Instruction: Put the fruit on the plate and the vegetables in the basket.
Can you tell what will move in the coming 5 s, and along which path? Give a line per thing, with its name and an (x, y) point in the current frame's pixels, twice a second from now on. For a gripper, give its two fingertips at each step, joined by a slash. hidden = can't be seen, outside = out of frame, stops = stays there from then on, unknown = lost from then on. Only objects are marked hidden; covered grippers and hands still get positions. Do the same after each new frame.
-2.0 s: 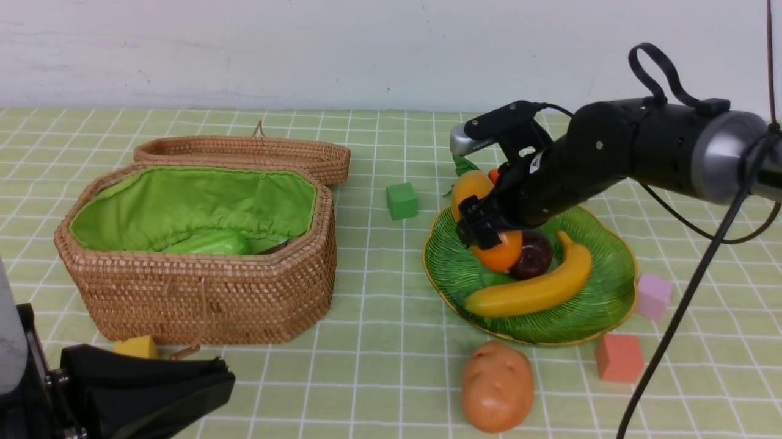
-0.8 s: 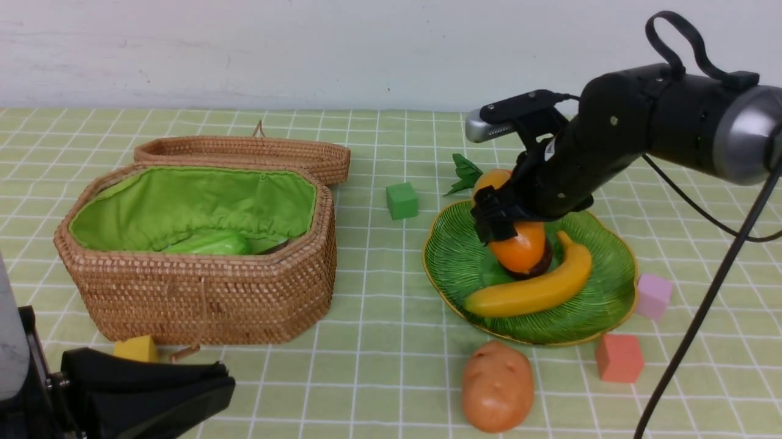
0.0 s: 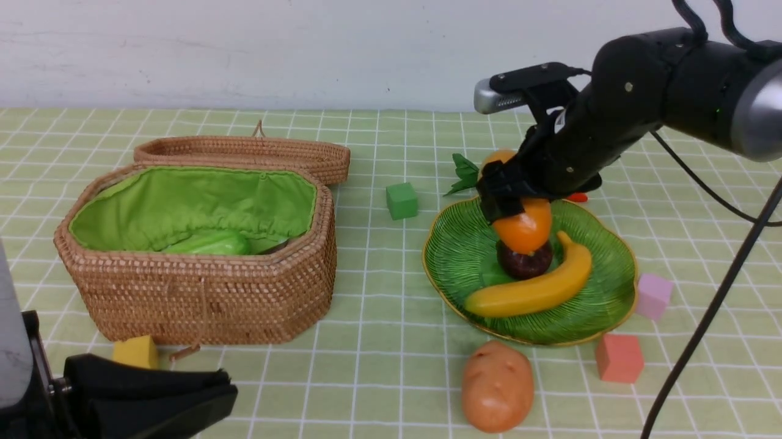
orange mango: (516, 204) (468, 279) (477, 265) (473, 259) stops
yellow banana: (539, 287) (547, 295) stops
dark purple plum: (525, 256) (540, 237) stops
robot's left gripper: (228, 394)/(231, 400) (229, 397)/(231, 403) (229, 398)/(231, 404) (229, 400)/(232, 405) (230, 389)/(232, 393) (267, 202)/(267, 202) (269, 229)/(269, 229) (263, 235)/(263, 235) (264, 242)/(264, 243) stops
robot's right gripper: (486, 209)/(535, 196) (492, 222)/(548, 204) (514, 240)/(552, 227) (554, 202)/(555, 202) (595, 185)/(598, 184) (548, 179)/(573, 160) (549, 200)/(575, 176) (554, 191)/(580, 170) (551, 186)/(578, 165) (547, 192)/(572, 172) (553, 188)/(566, 177)

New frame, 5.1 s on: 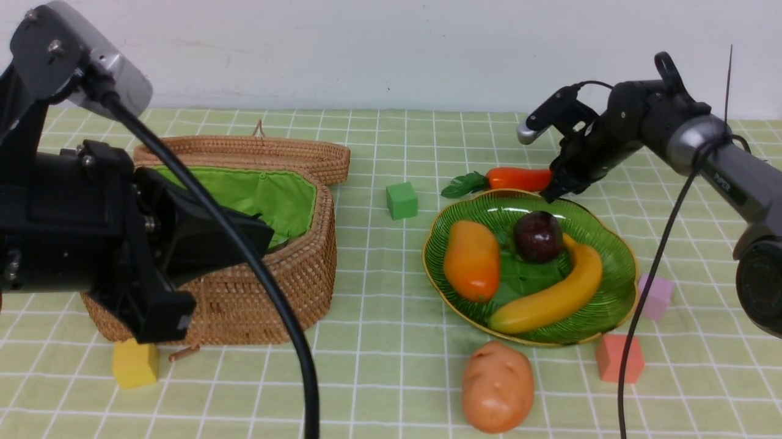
carrot with green leaves: (512, 182) (512, 182) (512, 182) (512, 182) (512, 182) (512, 182) (516, 174) (520, 167) (520, 167) (520, 167) (511, 163)
robot's left gripper: (264, 243)/(264, 243) (263, 244)/(263, 244) (264, 247)/(264, 248) (265, 257)/(265, 257) (265, 256)/(265, 256) (265, 253)/(265, 254) (265, 260)/(266, 260) (266, 260)/(266, 260) (266, 261)/(266, 261) (267, 273)/(267, 273) (267, 275)/(268, 275)
robot's right gripper: (555, 187)/(564, 178) (566, 174)/(567, 174) (555, 116)/(573, 120) (491, 163)/(526, 159) (486, 175)/(517, 161) (488, 172)/(517, 152) (504, 173)/(537, 160) (539, 175)/(571, 161) (534, 174)/(560, 155) (543, 183)/(562, 161) (538, 191)/(554, 173)

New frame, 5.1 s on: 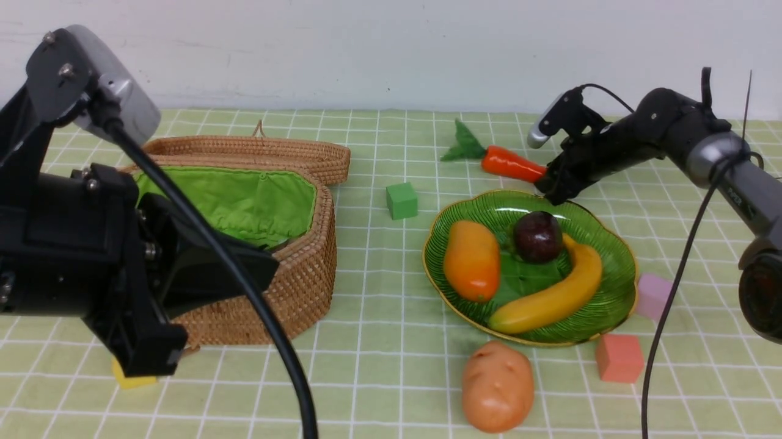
carrot with green leaves: (510, 162) (512, 160) (522, 139) (483, 87) (372, 119) (246, 173) (201, 227) (204, 248) stops
robot's left gripper: (267, 275)/(268, 275) (267, 280)/(267, 280) (262, 281)/(263, 282) (53, 237)/(54, 238) outside outside outside (17, 395)/(17, 395) (20, 384)/(20, 384) (27, 384)/(27, 384) (30, 389)/(30, 389)
robot's right gripper: (539, 191)/(552, 176) (542, 188)/(552, 176) (554, 159)/(565, 148) (538, 114)/(550, 104) (291, 157)/(302, 138) (252, 222)/(263, 201) (251, 234)/(287, 187) (385, 93)/(388, 91) (561, 363)/(609, 352) (476, 393)/(548, 383) (473, 399)/(540, 395)

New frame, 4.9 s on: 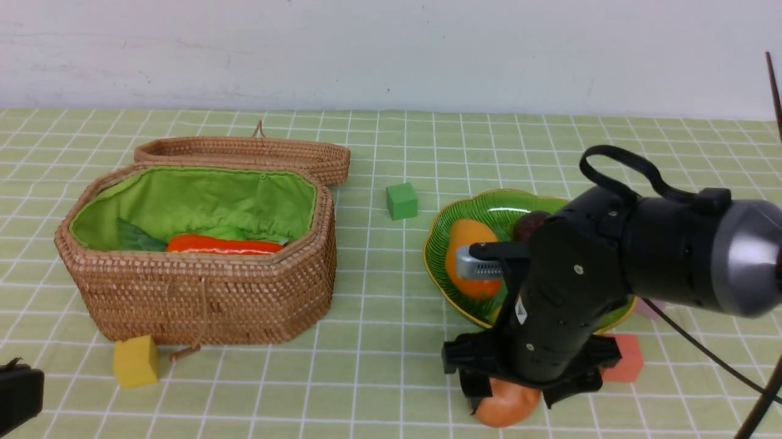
brown potato: (506, 384) (515, 387) (520, 393) (523, 400) (527, 408) (527, 410) (525, 411) (531, 400) (489, 354) (347, 248) (230, 167)
robot's left gripper: (30, 388)/(30, 388) (30, 390)/(30, 390) (30, 387)/(30, 388) (30, 385)/(30, 385) (30, 384)/(30, 384) (30, 384)/(30, 385) outside outside outside outside outside
robot's right gripper: (471, 396)/(541, 394) (482, 402)/(549, 397) (481, 426)/(545, 407) outside/(543, 415) (471, 419)/(539, 391) outside/(548, 415) outside/(543, 417) outside/(547, 421) (465, 358)/(525, 336) (263, 170)/(315, 148) (197, 201)/(232, 161)

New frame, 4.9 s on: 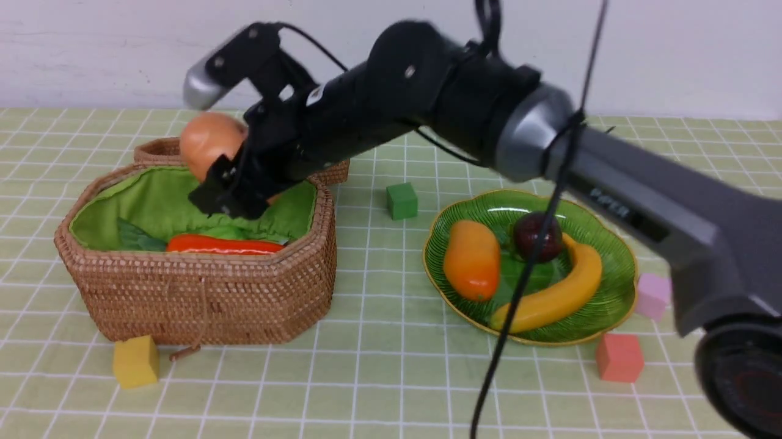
brown potato: (225, 155) (253, 227) stops
robot's right gripper: (199, 197)/(236, 160) (192, 202)/(233, 157) (302, 156)/(319, 142) (560, 150)/(561, 150) outside outside outside outside outside stops

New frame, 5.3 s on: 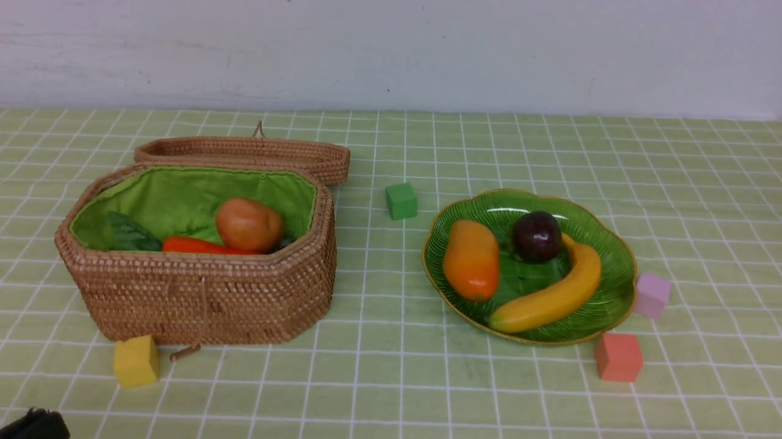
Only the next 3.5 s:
robot's left gripper: (54, 431)/(61, 433) (5, 434)/(5, 434) outside stops

